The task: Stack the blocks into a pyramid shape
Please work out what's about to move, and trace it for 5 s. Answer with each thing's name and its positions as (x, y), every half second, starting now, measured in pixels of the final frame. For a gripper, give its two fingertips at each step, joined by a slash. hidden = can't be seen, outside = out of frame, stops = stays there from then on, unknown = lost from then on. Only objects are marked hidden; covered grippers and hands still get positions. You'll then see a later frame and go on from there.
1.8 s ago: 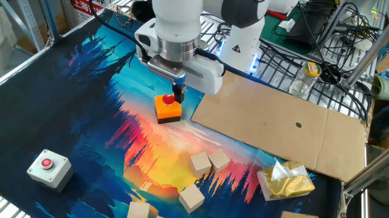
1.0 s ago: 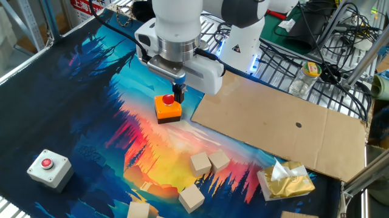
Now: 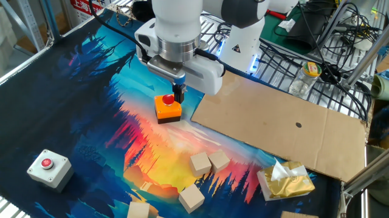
gripper: (179, 101)/(179, 101) (179, 105)/(179, 105) (179, 107)/(179, 107) (187, 121)/(187, 121) (186, 123)/(186, 123) (186, 126)/(186, 126) (187, 126)/(187, 126) (187, 126)/(187, 126) (191, 138)/(191, 138) (198, 154)/(198, 154) (197, 159)/(197, 159)

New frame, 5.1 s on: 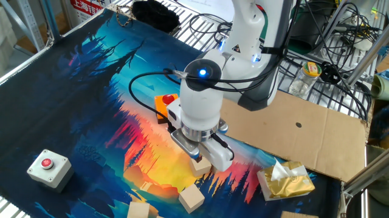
gripper: (198, 159)/(198, 159) (197, 162)/(197, 162) (198, 162)/(198, 162) (198, 162)/(198, 162) (199, 161)/(199, 161) (200, 158)/(200, 158) (201, 158)/(201, 158) (200, 159)/(200, 159) (200, 159)/(200, 159) (200, 159)/(200, 159) (196, 151)/(211, 172)

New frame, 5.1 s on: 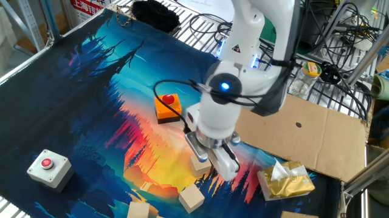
wooden cube block: (201, 164) (201, 164) (201, 164) (201, 164) (201, 164) (200, 166) (199, 166) (196, 163) (190, 157) (180, 152) (175, 151)
gripper: (199, 153)/(213, 175) (199, 153)/(213, 175) (198, 153)/(212, 175) (196, 153)/(210, 175) (195, 154)/(209, 176) (195, 154)/(209, 176) (195, 155)/(209, 175) (197, 157)/(206, 169) (189, 150)/(201, 159) (176, 145)/(188, 153) (171, 144)/(184, 151)

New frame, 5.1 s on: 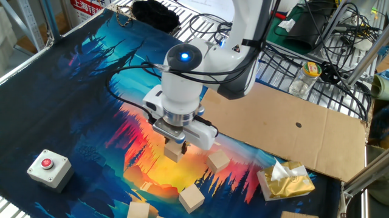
wooden cube block: (174, 151) (173, 151) (173, 151) (173, 150) (158, 146) (143, 142) stops
gripper: (170, 144)/(183, 151) (168, 144)/(181, 151) (169, 144)/(181, 151) (168, 143)/(180, 151) (152, 139)/(164, 146) (140, 136)/(152, 143) stops

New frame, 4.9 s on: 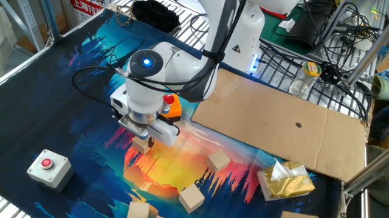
gripper: (139, 137)/(150, 145) (139, 137)/(150, 145) (135, 135)/(153, 147) (134, 130)/(156, 144) (142, 125)/(164, 140) (152, 125)/(173, 142) (172, 127)/(192, 146) (190, 130)/(208, 150) (197, 131)/(214, 152) (196, 131)/(214, 151) (197, 132)/(218, 150)

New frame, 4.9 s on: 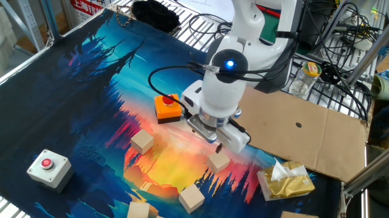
wooden cube block: (218, 161) (218, 161) (218, 161) (218, 161) (218, 161) (218, 161) (217, 162) (217, 162) (216, 162) (216, 162) (211, 155)
gripper: (196, 132)/(217, 150) (211, 137)/(230, 156) (214, 139)/(232, 159) (212, 144)/(229, 164) (211, 147)/(227, 167) (212, 148)/(228, 169) (211, 149)/(227, 170) (211, 150)/(227, 170) (211, 150)/(227, 170) (211, 150)/(227, 170) (214, 153)/(223, 164)

